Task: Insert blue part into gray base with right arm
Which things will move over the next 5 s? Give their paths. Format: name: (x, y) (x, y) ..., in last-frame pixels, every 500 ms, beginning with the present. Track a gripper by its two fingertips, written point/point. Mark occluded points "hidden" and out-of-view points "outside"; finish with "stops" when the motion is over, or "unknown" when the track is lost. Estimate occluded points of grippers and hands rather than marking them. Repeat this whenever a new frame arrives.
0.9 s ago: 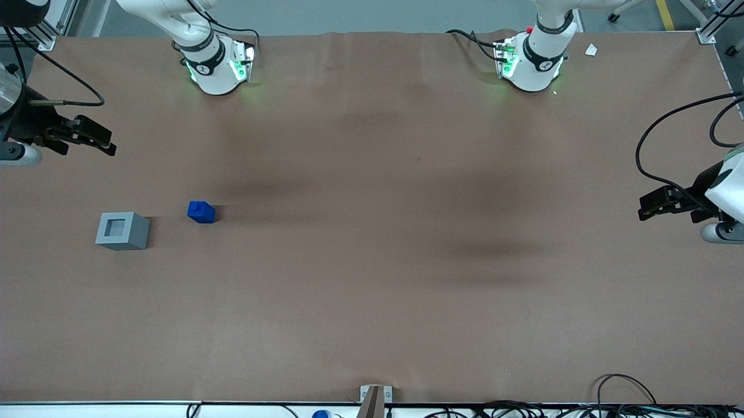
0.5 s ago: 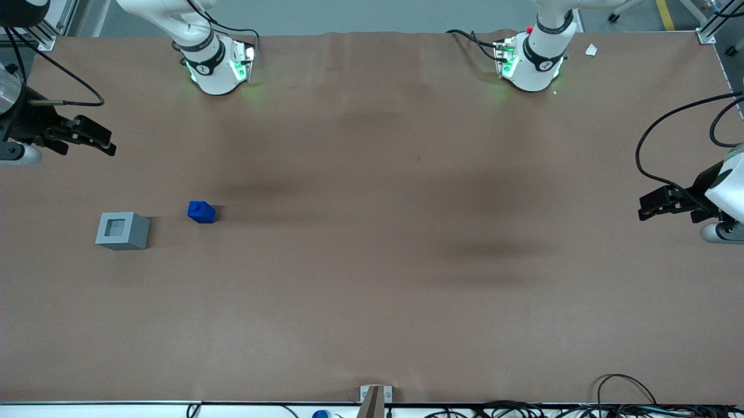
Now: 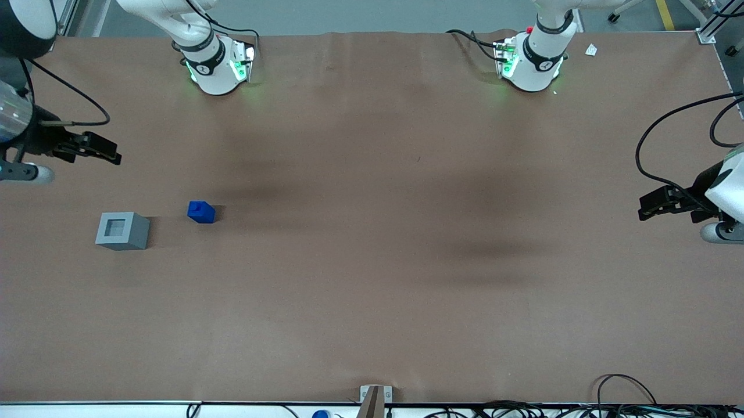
blue part: (201, 211) (201, 211) (201, 211) (201, 211) (201, 211) (201, 211) (201, 211) (201, 211) (199, 213) (174, 216) (133, 215)
gripper: (78, 159)/(119, 161) (103, 172)/(141, 173) (122, 179)/(158, 181) (137, 182)/(170, 184) (150, 188)/(182, 189) (161, 200)/(190, 201) (176, 206)/(203, 207) (184, 208)/(207, 208) (189, 208)/(205, 208) (168, 211)/(184, 213) (121, 211)/(137, 212)

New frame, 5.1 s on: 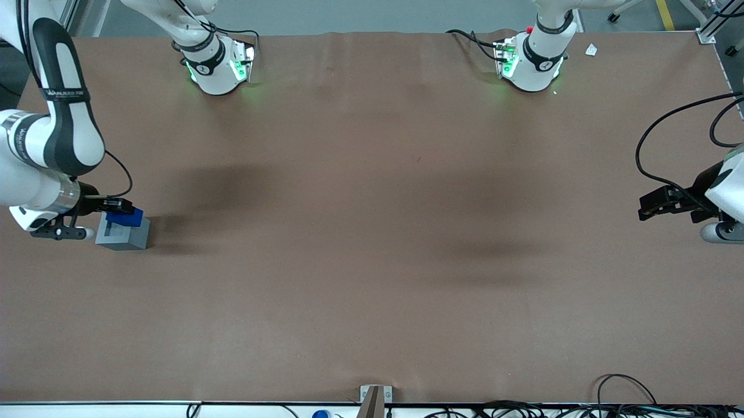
blue part: (124, 215) (115, 219) (105, 224) stops
gripper: (115, 210)/(132, 211) (95, 214)/(112, 214) (95, 220)/(112, 220) (98, 220)/(115, 220) (97, 220)/(114, 220) (100, 220)/(116, 219) (90, 221)/(120, 220) (61, 210)/(96, 207) (41, 183)/(82, 183) (54, 163)/(98, 163) (36, 154)/(82, 153)

